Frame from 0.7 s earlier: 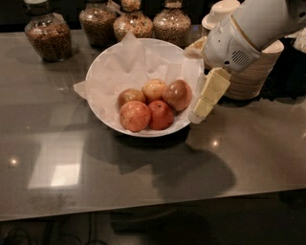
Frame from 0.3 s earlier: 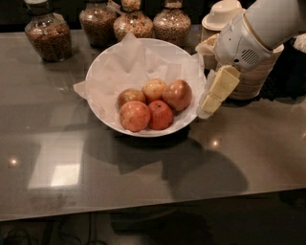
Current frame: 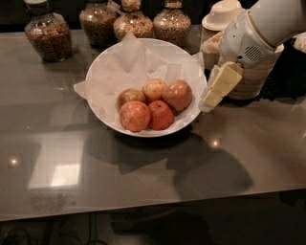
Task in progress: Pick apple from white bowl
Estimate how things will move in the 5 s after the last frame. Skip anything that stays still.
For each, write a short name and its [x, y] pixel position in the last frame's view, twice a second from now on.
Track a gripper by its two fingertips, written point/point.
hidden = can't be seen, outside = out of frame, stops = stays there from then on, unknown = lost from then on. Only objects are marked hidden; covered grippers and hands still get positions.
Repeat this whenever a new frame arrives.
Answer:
robot gripper: [203, 109]/[202, 48] [199, 102]/[197, 47] [190, 98]/[188, 52] [184, 95]/[181, 60] [179, 98]/[176, 67] [174, 107]/[170, 77] [173, 115]/[168, 84] [175, 118]/[169, 87] [174, 115]/[170, 88] [174, 115]/[170, 88] [175, 111]/[172, 83]

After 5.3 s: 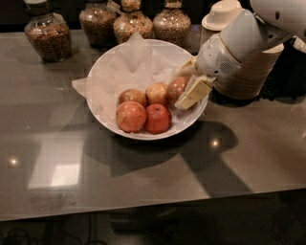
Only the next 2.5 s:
red-green apple: [181, 92] [187, 83] [188, 76] [185, 71] [181, 70] [170, 69]
robot gripper: [177, 106]/[174, 79] [186, 96]/[180, 70] [189, 89]/[180, 63] [188, 84]/[177, 58] [184, 82]/[172, 56] [171, 80]/[161, 56]

